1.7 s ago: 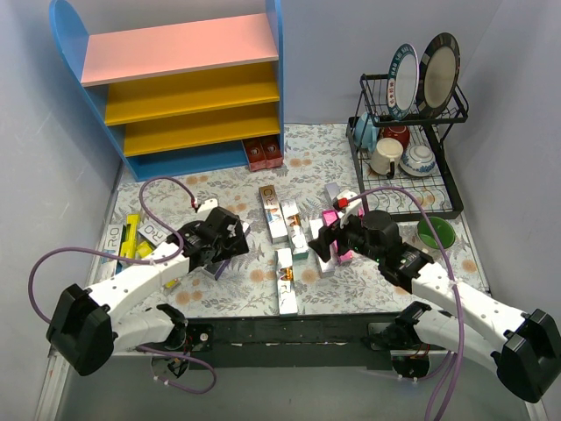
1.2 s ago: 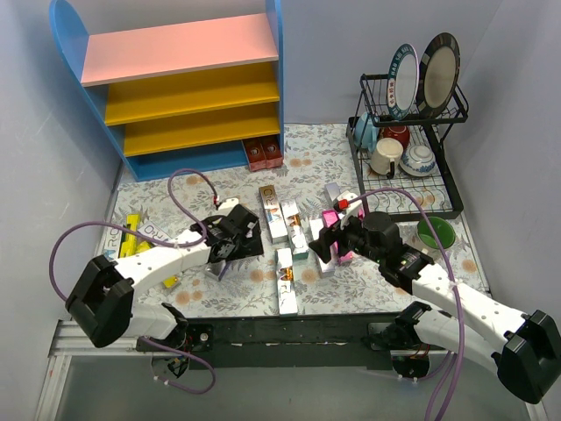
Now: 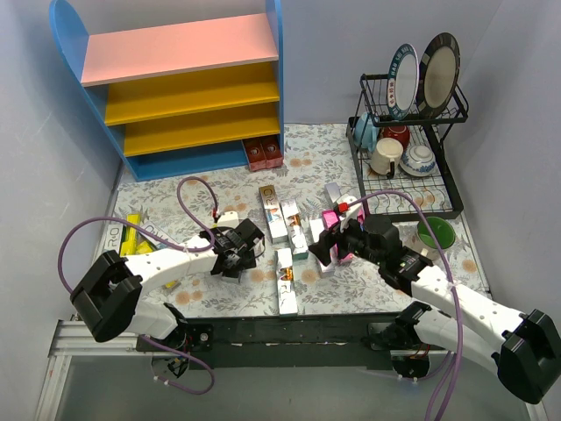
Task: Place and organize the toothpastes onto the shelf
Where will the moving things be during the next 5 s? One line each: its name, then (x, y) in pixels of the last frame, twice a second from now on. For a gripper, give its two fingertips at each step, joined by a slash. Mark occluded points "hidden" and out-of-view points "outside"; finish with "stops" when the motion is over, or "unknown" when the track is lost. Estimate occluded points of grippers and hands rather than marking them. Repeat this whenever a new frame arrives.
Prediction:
silver and gold toothpaste box: (241, 250) (223, 226) (205, 202) (187, 180) (169, 170) (155, 163) (148, 160) (146, 159) stops
robot's left gripper: (222, 267)/(245, 263) (230, 261)/(246, 259) (213, 216)/(229, 213) (182, 196)/(195, 193) (164, 179)/(178, 176) (148, 176)/(164, 171) (146, 183)/(165, 172) (146, 184)/(158, 176) (135, 181)/(148, 173) (129, 186)/(149, 172) (157, 179)/(181, 160)

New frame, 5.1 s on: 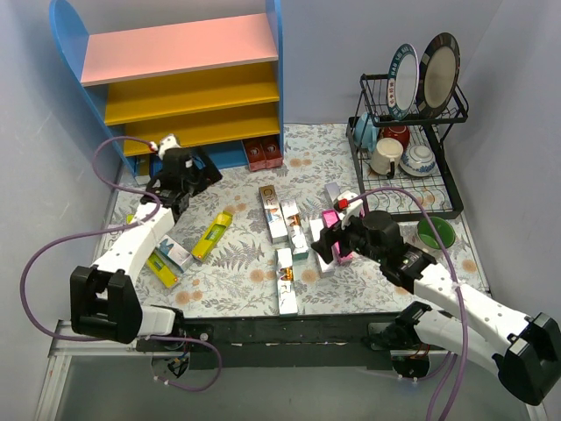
silver and gold toothpaste box: (273, 213) (273, 213) (273, 213) (273, 213) (272, 213) (269, 215) (264, 216) (264, 216) (264, 216) (260, 203) (216, 185)
robot's left gripper: (190, 186)/(216, 170) (253, 218)/(282, 210) (260, 221)/(284, 215) (262, 219)/(283, 213) (261, 219)/(281, 214) (258, 219)/(275, 216) (243, 224)/(266, 224) (247, 227)/(270, 230) (250, 233)/(267, 236) (249, 227)/(263, 229) (208, 203)/(222, 202)

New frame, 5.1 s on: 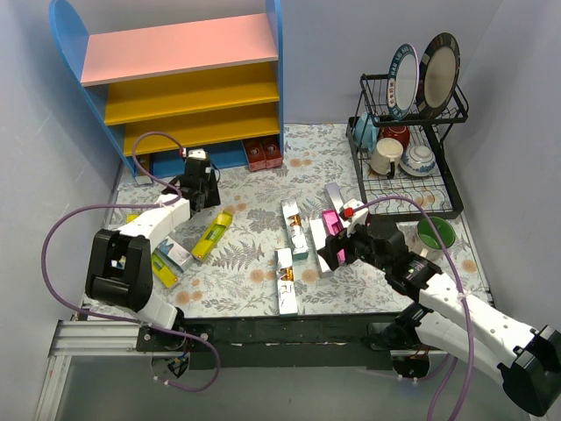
silver and gold toothpaste box: (200, 180) (179, 164) (172, 160) (165, 157) (163, 157) stops
robot's left gripper: (198, 201)/(213, 199) (175, 188)/(189, 184) (159, 175)/(174, 171) (154, 175)/(169, 169) (150, 175)/(164, 168) (145, 182)/(158, 169) (156, 195)/(161, 187) (158, 189)/(163, 181) (154, 192)/(162, 181) (148, 173)/(167, 166) (155, 173)/(171, 171)

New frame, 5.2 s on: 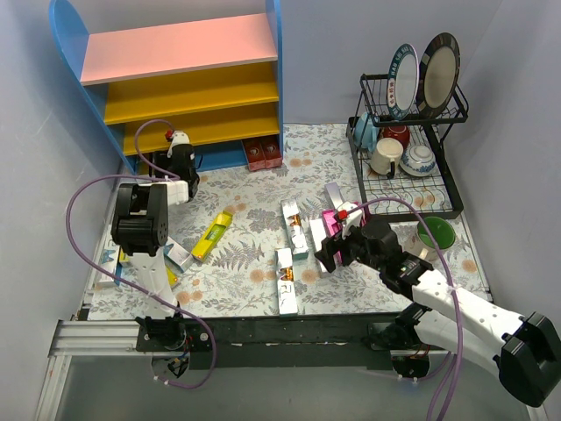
robot's left gripper: (155, 172)/(170, 171) (155, 171)/(165, 170) (157, 171)/(163, 171) (153, 172)/(165, 170) (150, 174)/(169, 168) (146, 196)/(162, 183) (158, 185)/(172, 173) (158, 179)/(174, 169) (157, 165)/(174, 163) (152, 161)/(168, 159) (154, 169)/(169, 166)

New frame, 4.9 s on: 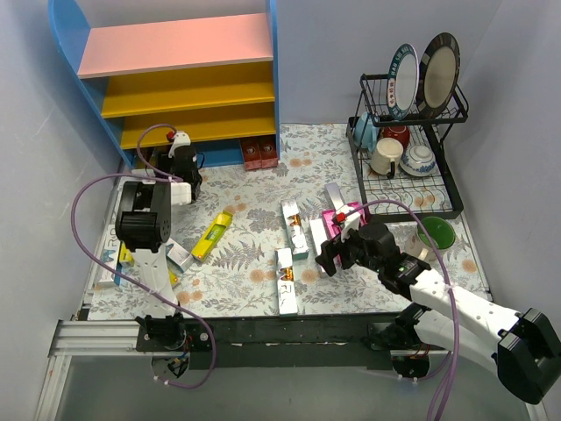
silver and gold toothpaste box: (141, 152) (141, 152) (141, 152) (141, 149) (139, 142) stops
silver and gold toothpaste box: (158, 152) (158, 152) (158, 152) (157, 150) (155, 142) stops
robot's left gripper: (154, 170)/(169, 168) (160, 169)/(172, 168) (170, 164)/(172, 165) (173, 160)/(174, 161) (168, 154)/(170, 155) (168, 155)/(169, 156) (141, 171)/(143, 171) (141, 174)/(145, 174) (140, 170)/(158, 157) (152, 174)/(158, 151) (154, 172)/(156, 151)
robot's right gripper: (316, 258)/(336, 241) (315, 259)/(335, 242) (315, 264)/(334, 247) (315, 268)/(334, 252) (312, 263)/(332, 249) (310, 264)/(330, 250) (310, 262)/(330, 249) (310, 260)/(330, 247) stops

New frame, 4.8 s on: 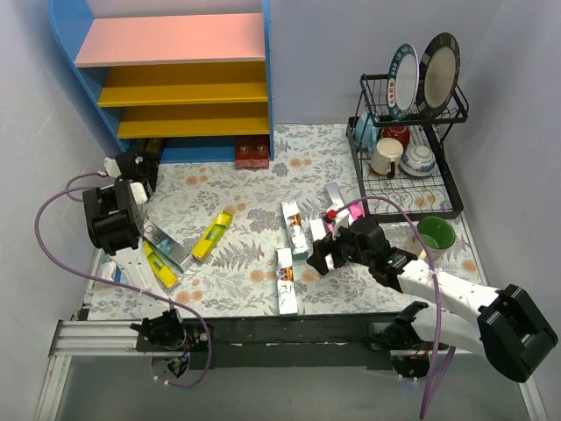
silver and teal toothpaste box: (286, 281) (286, 281) (286, 281) (286, 281) (286, 281) (286, 281) (286, 281) (286, 281) (281, 277) (268, 267) (260, 254)
robot's left gripper: (155, 176)/(158, 154) (155, 167)/(154, 152) (153, 165)/(152, 157) (154, 164)/(153, 155) (156, 166)/(153, 146) (148, 150)/(152, 124) (229, 192)/(257, 183) (265, 264)/(298, 265) (265, 277)/(293, 279) (249, 249)/(264, 251) (233, 233)/(263, 234)
robot's right gripper: (307, 260)/(325, 243) (308, 261)/(326, 245) (307, 261)/(325, 244) (307, 261)/(326, 244) (308, 260)/(326, 244) (309, 251)/(329, 236) (316, 244)/(341, 234) (323, 243)/(348, 236) (324, 245)/(349, 239) stops

